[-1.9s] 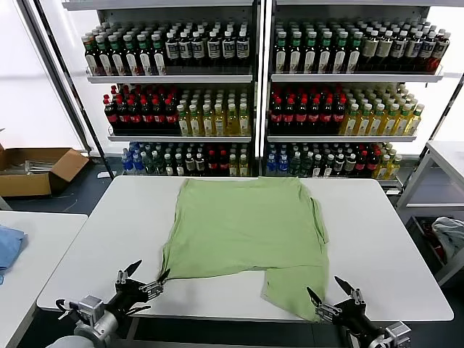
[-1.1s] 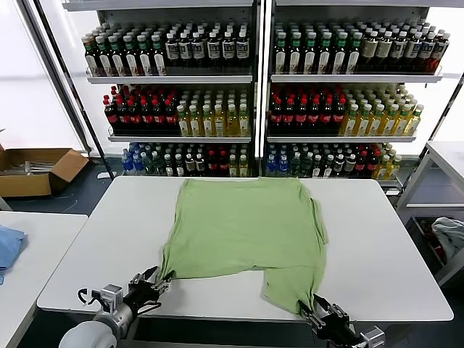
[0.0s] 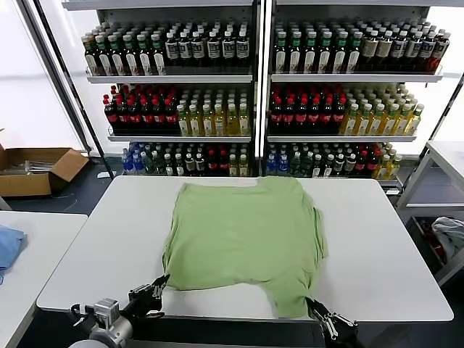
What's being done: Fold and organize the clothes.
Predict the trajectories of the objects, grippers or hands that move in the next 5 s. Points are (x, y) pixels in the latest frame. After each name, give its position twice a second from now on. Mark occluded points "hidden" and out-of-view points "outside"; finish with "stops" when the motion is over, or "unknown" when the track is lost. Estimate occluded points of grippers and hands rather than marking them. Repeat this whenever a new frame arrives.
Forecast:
green polo shirt: (247, 240) (248, 237) (248, 232) (248, 228) (248, 228) (248, 228) (246, 240) (245, 257) (244, 264) stops
robot's left gripper: (165, 279) (163, 275) (169, 244) (167, 231) (174, 250) (177, 255) (166, 264) (155, 294) (140, 281) (149, 244) (161, 222)
robot's right gripper: (316, 311) (322, 277) (315, 238) (316, 244) (321, 265) (318, 270) (322, 288) (331, 305) (336, 259) (316, 216) (298, 204)

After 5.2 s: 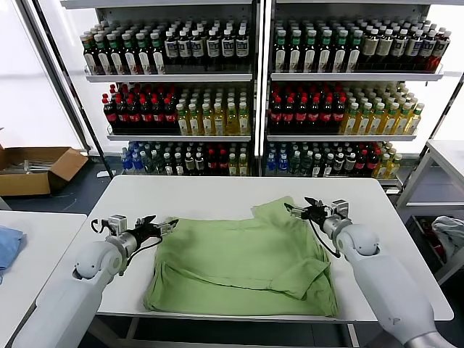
green polo shirt: (244, 265) (244, 265) (244, 265) (244, 263) (243, 262) (243, 269) (244, 277) (244, 281) (243, 281) (243, 281) (187, 269)
robot's left gripper: (165, 219) (173, 222) (177, 230) (175, 221) (165, 214) (161, 249) (153, 267) (153, 280) (159, 288) (162, 283) (103, 243)
robot's right gripper: (293, 205) (285, 208) (284, 206) (290, 195) (307, 208) (320, 260) (350, 266) (364, 267) (364, 262) (366, 252) (365, 243)

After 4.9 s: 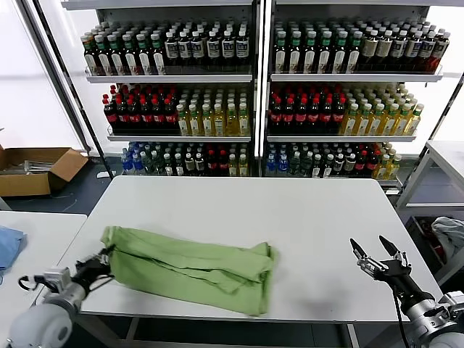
green polo shirt: (191, 271) (162, 258) (180, 265) (189, 269) (194, 271) (194, 272) (195, 272) (198, 271) (187, 266) (124, 245) (87, 231)
robot's left gripper: (112, 249) (91, 217) (156, 228) (205, 255) (230, 265) (180, 240) (163, 248) (169, 258) (169, 256) (85, 231) (65, 204)
robot's right gripper: (366, 244) (364, 242) (356, 244) (353, 245) (349, 246) (346, 249) (348, 250) (348, 248) (348, 246) (344, 243) (344, 246)

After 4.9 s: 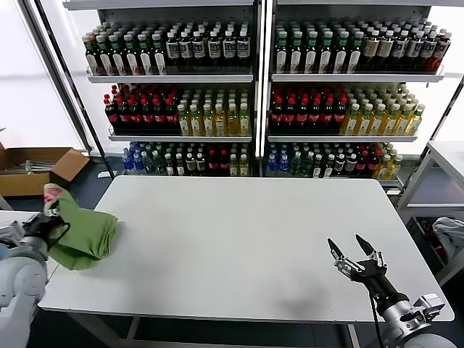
green polo shirt: (78, 231) (125, 232) (179, 243) (203, 246) (213, 248) (214, 247) (243, 247) (272, 247) stops
robot's left gripper: (51, 206) (143, 213) (212, 231) (233, 220) (186, 204) (170, 199) (163, 200) (164, 202) stops
robot's right gripper: (344, 245) (341, 250) (331, 249) (305, 245) (257, 254) (242, 254) (283, 251) (315, 244) (277, 236) (266, 229) (306, 219)

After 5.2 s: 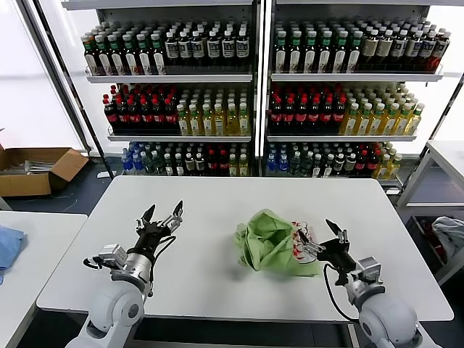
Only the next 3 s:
robot's right gripper: (315, 230) (319, 241) (318, 242) stops

